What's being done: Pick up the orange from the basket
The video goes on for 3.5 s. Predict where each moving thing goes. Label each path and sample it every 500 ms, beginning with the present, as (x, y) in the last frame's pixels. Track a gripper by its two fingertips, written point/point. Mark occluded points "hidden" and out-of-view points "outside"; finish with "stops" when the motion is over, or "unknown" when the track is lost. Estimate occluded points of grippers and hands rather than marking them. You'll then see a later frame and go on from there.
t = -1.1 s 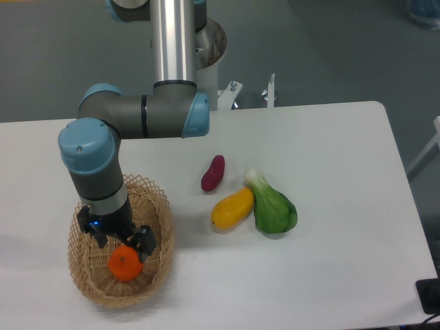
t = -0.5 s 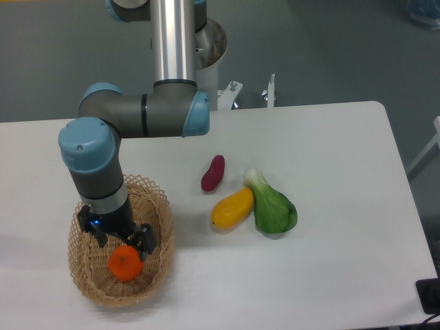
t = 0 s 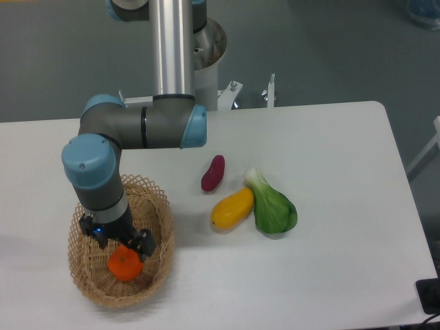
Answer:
orange: (126, 263) (125, 264) (125, 264) (124, 264) (123, 264) (121, 265) (136, 263) (189, 249)
gripper: (142, 257)/(106, 245) (141, 264)/(106, 252) (138, 267)/(103, 255) (138, 267)/(104, 255) (139, 268)/(105, 256) (135, 268)/(110, 259) (140, 271)/(114, 261) (207, 252)/(180, 240)

